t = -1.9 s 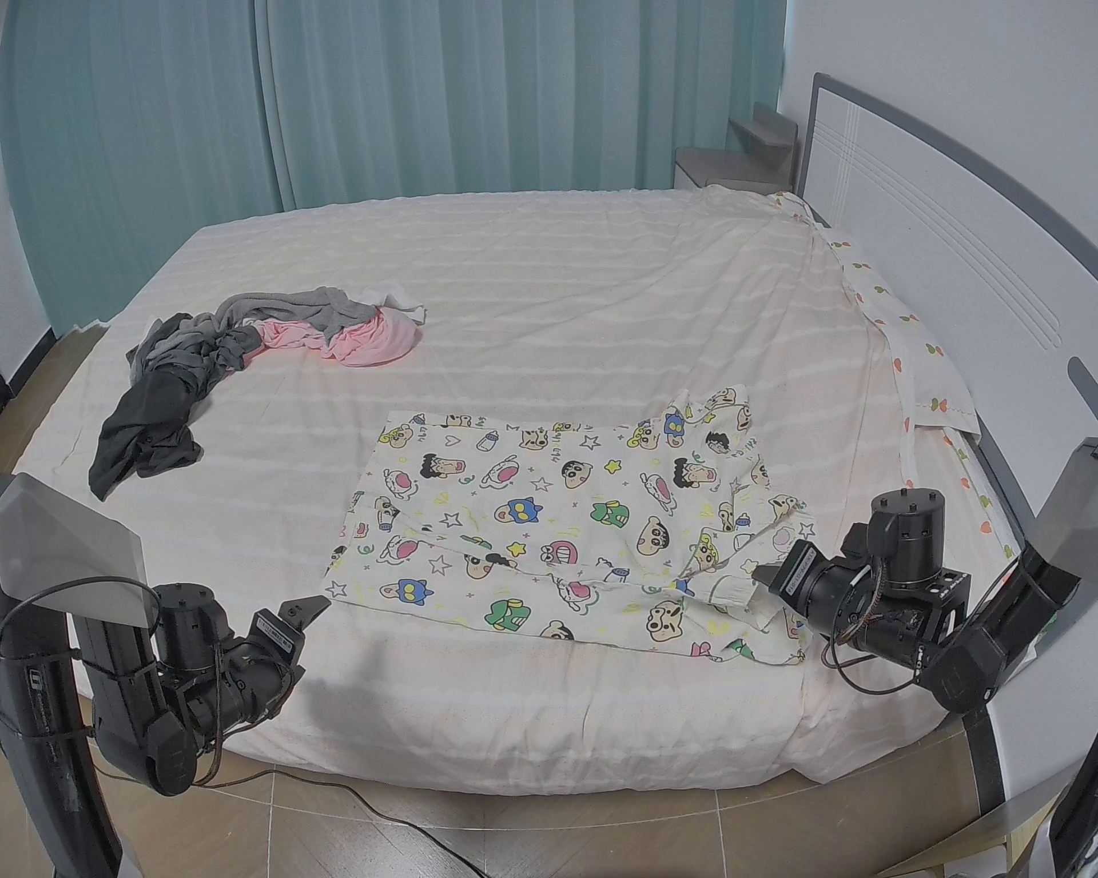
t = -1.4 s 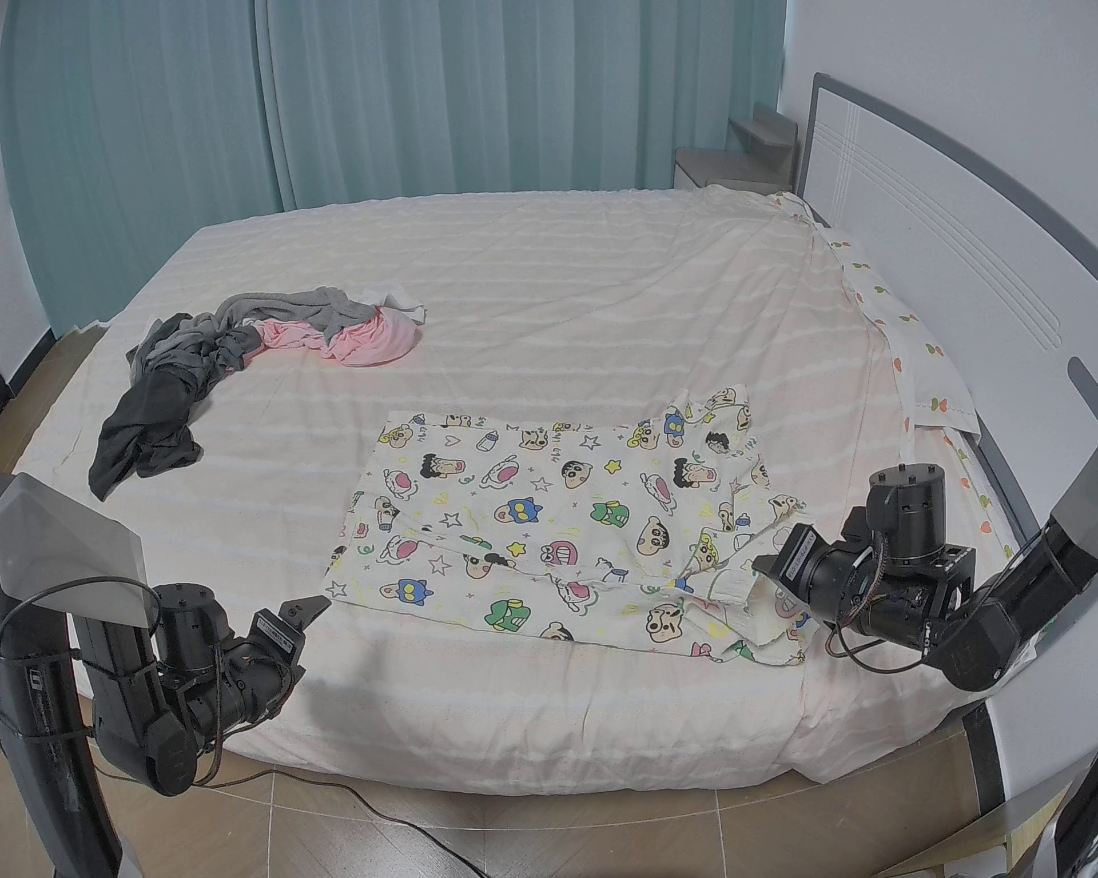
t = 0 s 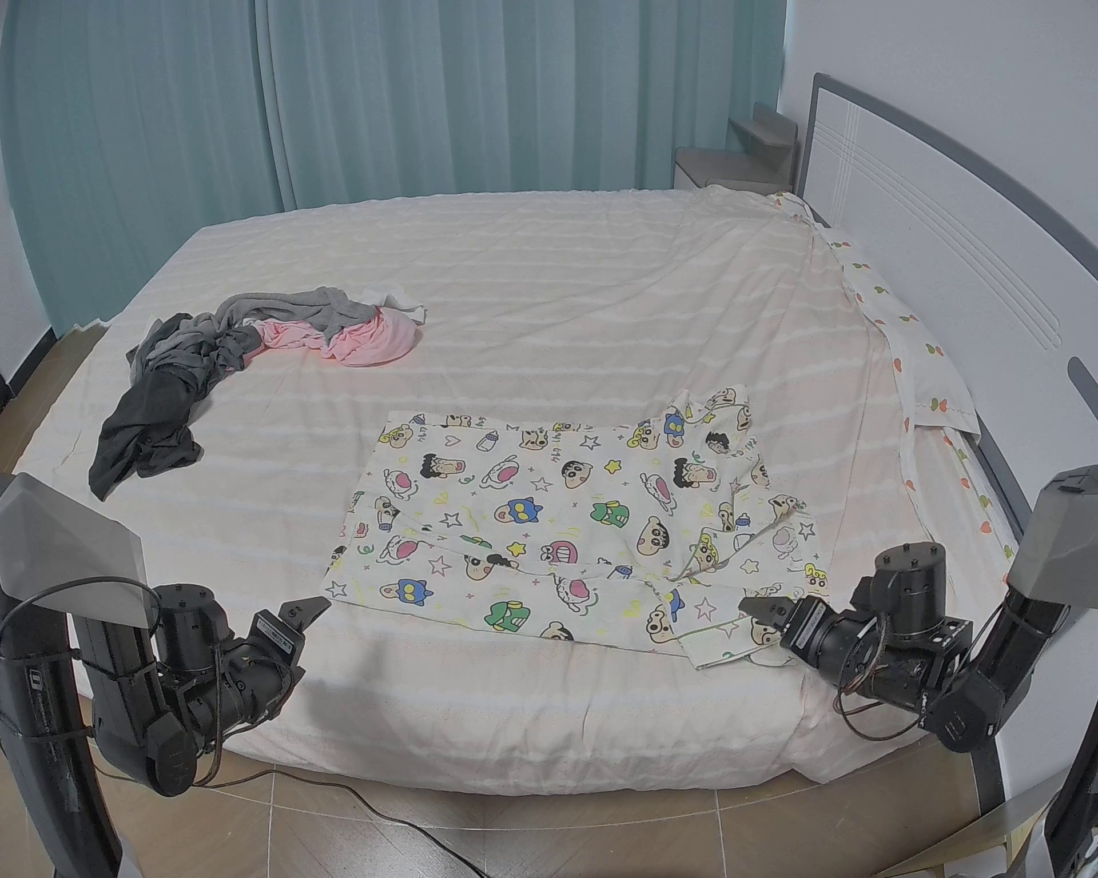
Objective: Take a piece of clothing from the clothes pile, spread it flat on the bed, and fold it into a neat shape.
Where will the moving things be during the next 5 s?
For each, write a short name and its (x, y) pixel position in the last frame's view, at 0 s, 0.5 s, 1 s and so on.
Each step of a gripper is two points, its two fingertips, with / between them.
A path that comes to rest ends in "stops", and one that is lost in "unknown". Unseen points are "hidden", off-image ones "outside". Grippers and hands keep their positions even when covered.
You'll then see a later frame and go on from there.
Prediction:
robot's right gripper: (750, 590)/(800, 633) (786, 575)/(828, 610) (772, 581)/(813, 613) (793, 601)/(795, 603) (791, 624)/(794, 625) (785, 647)/(797, 656) (773, 616)/(823, 644) (701, 639)/(769, 626) (659, 629)/(729, 601) (581, 612)/(655, 603) (557, 602)/(629, 606)

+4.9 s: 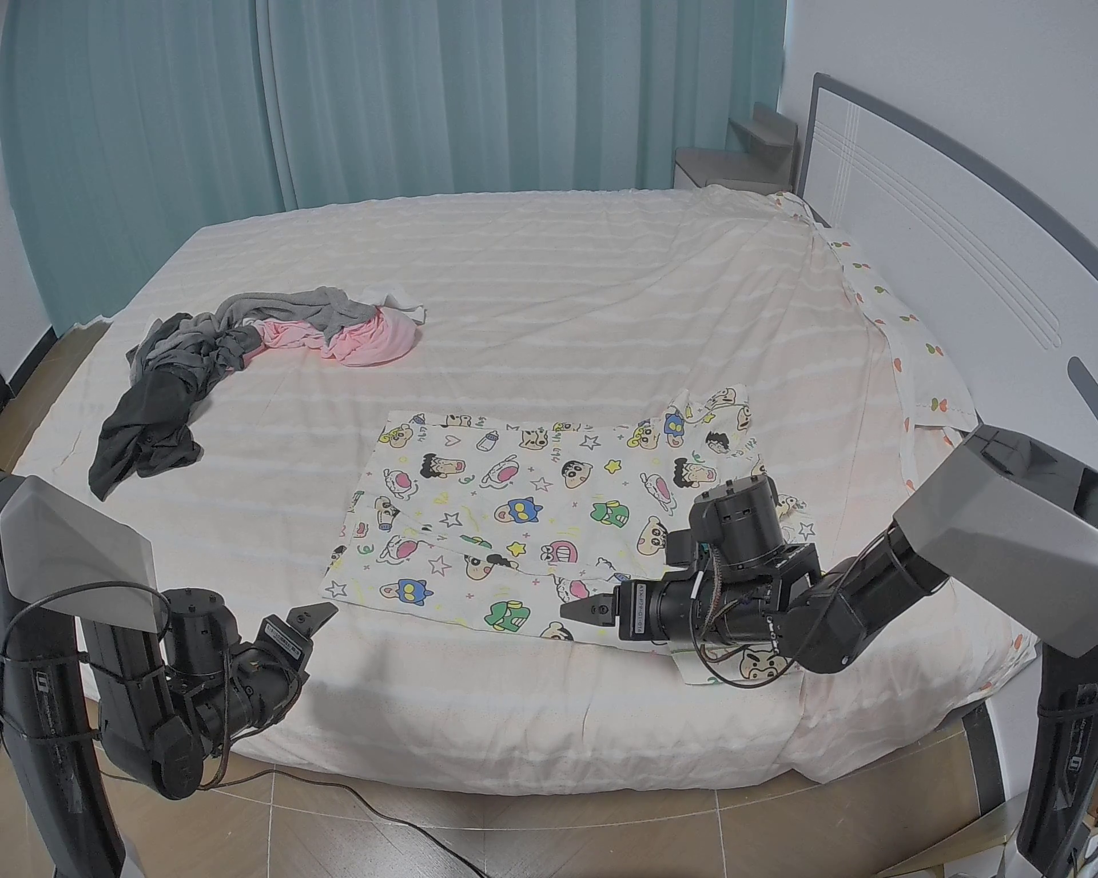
white cartoon-print shirt: (578, 533) (578, 533) (578, 531) (578, 528) (578, 528) (578, 528) (578, 528) (582, 580) (585, 633) (585, 646) (585, 659)
robot's left gripper: (304, 670)/(330, 608) (304, 671)/(330, 609) (304, 672)/(332, 611) (304, 674)/(332, 613) (308, 678)/(342, 621) (308, 677)/(346, 622) (324, 682)/(369, 629) (320, 663)/(363, 608) (316, 653)/(361, 599) (304, 642)/(348, 585) (305, 639)/(350, 581)
robot's right gripper: (560, 601)/(632, 605) (574, 583)/(643, 591) (588, 550)/(656, 559) (591, 543)/(659, 553) (623, 515)/(692, 543) (751, 439)/(797, 505) (831, 405)/(863, 474) (823, 432)/(854, 494) (815, 458)/(848, 515) (808, 473)/(844, 528) (808, 477)/(844, 531)

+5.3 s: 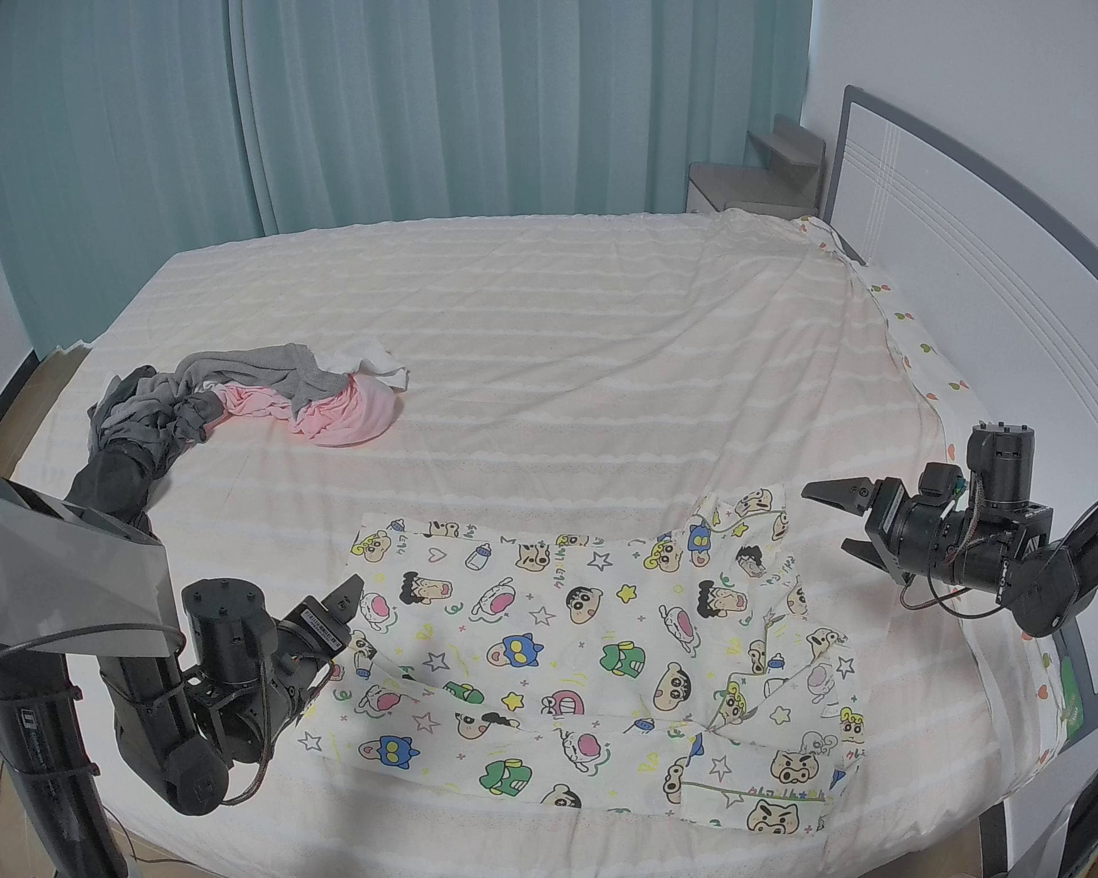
robot's left gripper: (296, 625)/(352, 579) (292, 551)/(353, 521) (324, 532)/(377, 500) (339, 544)/(389, 511) (352, 548)/(398, 515) (367, 524)/(369, 522) (346, 514)/(348, 512) (342, 515)/(344, 513) (336, 511)/(338, 509) (322, 502)/(324, 500) (321, 514)/(323, 512)
robot's right gripper: (805, 485)/(842, 536) (794, 502)/(833, 548) (767, 528)/(808, 564) (760, 546)/(802, 581) (775, 535)/(816, 569) (767, 520)/(811, 548) (746, 510)/(794, 528) (729, 516)/(766, 525) (751, 494)/(753, 494) (766, 471)/(769, 471) (778, 495)/(781, 495)

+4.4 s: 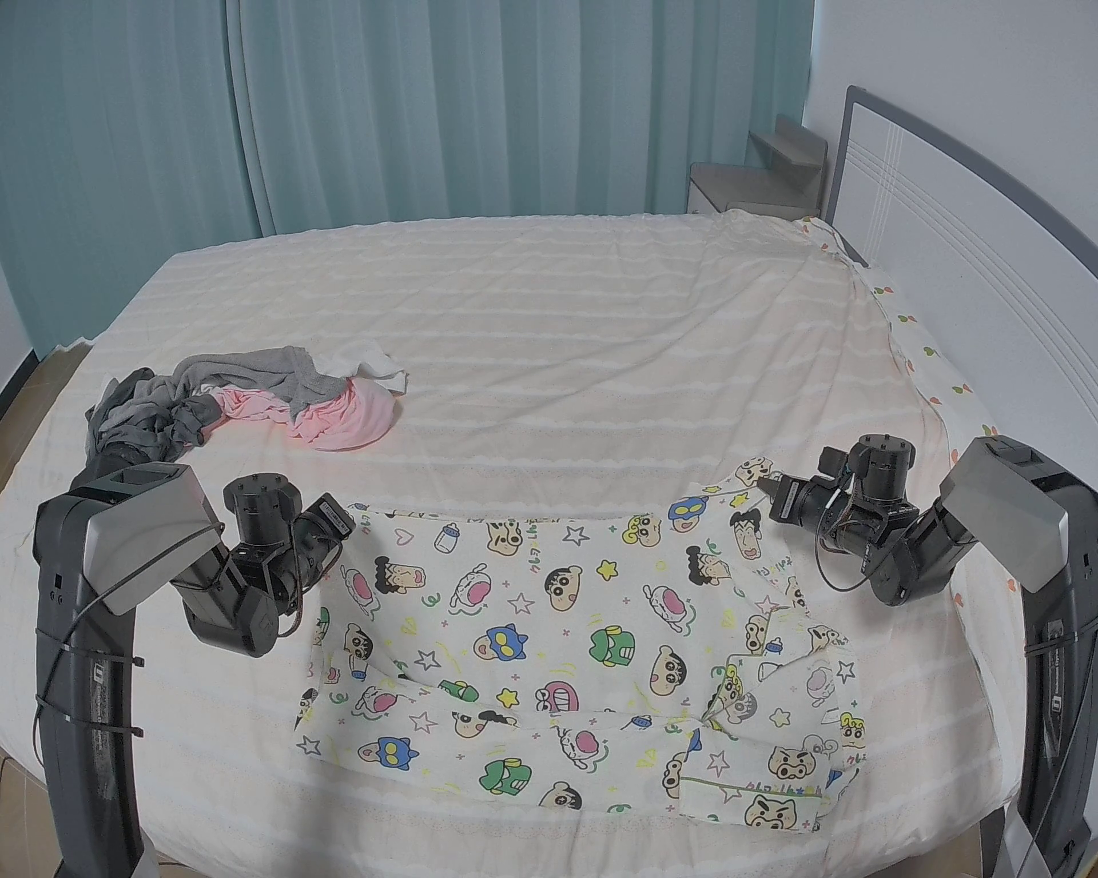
white cartoon-print shirt: (583, 657) (583, 669) (583, 681) (583, 694) (582, 710) stops
robot's left gripper: (324, 504)/(326, 502) (321, 511)/(324, 510) (314, 538)/(317, 536) (314, 603)/(317, 602) (316, 647)/(319, 646) (314, 667)/(317, 666) (295, 679)/(336, 667) (249, 653)/(301, 614) (252, 649)/(275, 586) (251, 678)/(271, 615) (247, 691)/(266, 627)
robot's right gripper: (764, 472)/(766, 472) (775, 488)/(777, 488) (799, 525)/(801, 525) (811, 611)/(814, 610) (816, 670)/(818, 670) (815, 700)/(818, 699) (798, 711)/(827, 706) (825, 664)/(867, 661) (798, 589)/(841, 590) (800, 607)/(843, 621) (802, 584)/(850, 591)

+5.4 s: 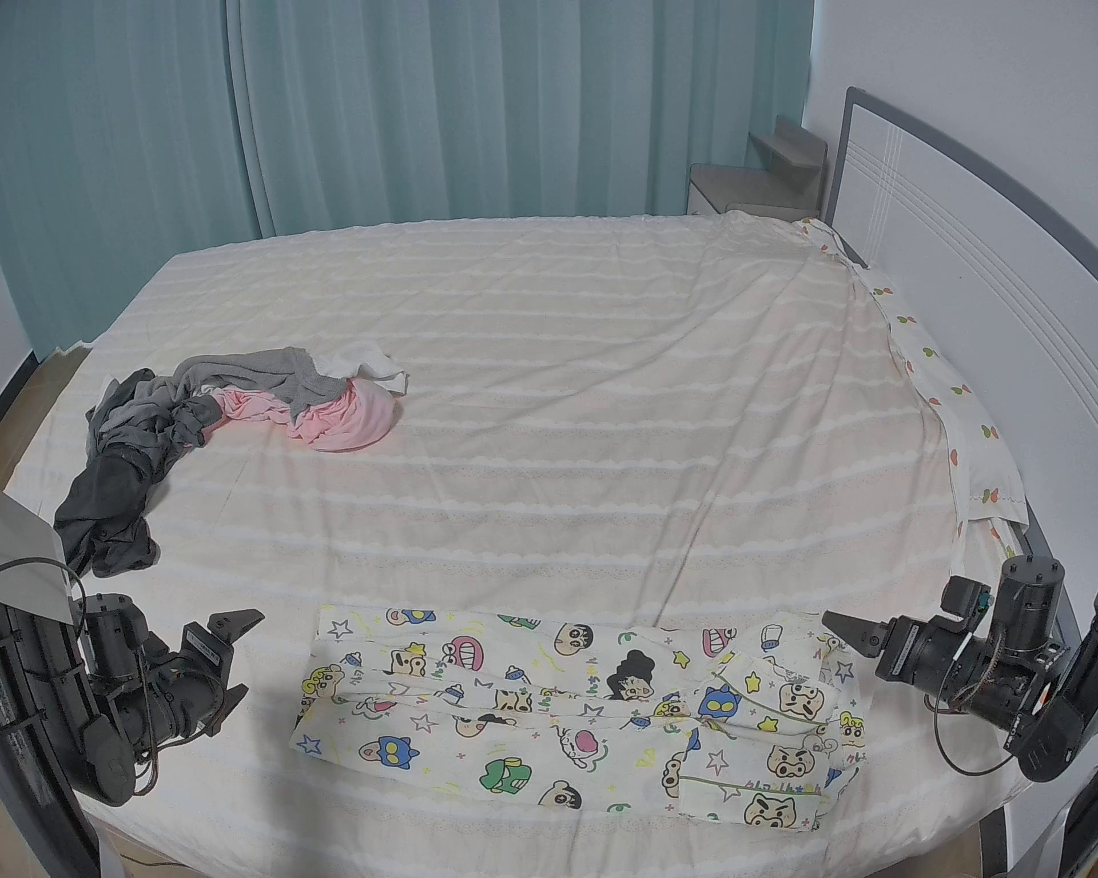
robot's left gripper: (241, 685)/(254, 616) (244, 694)/(259, 626) (247, 698)/(262, 630) (247, 698)/(262, 631) (247, 699)/(262, 631) (247, 698)/(262, 631) (247, 698)/(262, 631) (247, 698)/(263, 631) (254, 672)/(283, 615) (276, 671)/(331, 645) (295, 647)/(358, 634)
robot's right gripper: (826, 610)/(880, 621) (803, 643)/(864, 650) (782, 676)/(845, 679) (801, 680)/(819, 681) (810, 674)/(813, 674) (799, 620)/(802, 620) (801, 595)/(804, 595) (770, 598)/(832, 598) (819, 599)/(878, 615) (818, 609)/(877, 624) (817, 616)/(877, 632)

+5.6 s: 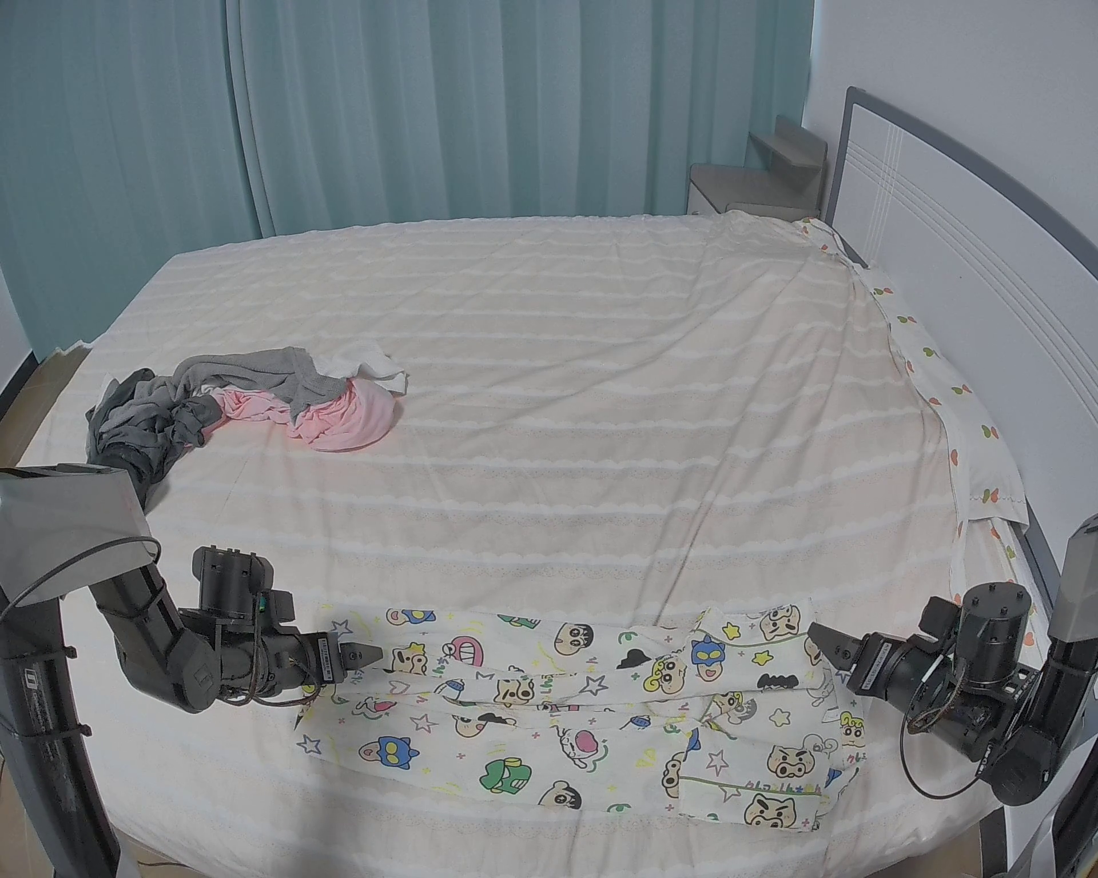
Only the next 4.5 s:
white cartoon-print shirt: (583, 712) (583, 712) (583, 712) (583, 712) (583, 712) (582, 711) (574, 710) (546, 707) (492, 701) (419, 691)
robot's left gripper: (311, 657)/(375, 651) (314, 671)/(379, 667) (305, 669)/(369, 664) (305, 671)/(368, 666) (323, 672)/(387, 667) (355, 670)/(359, 670) (326, 658)/(330, 657) (283, 641)/(286, 640) (216, 620)/(218, 618) (146, 606)/(147, 604)

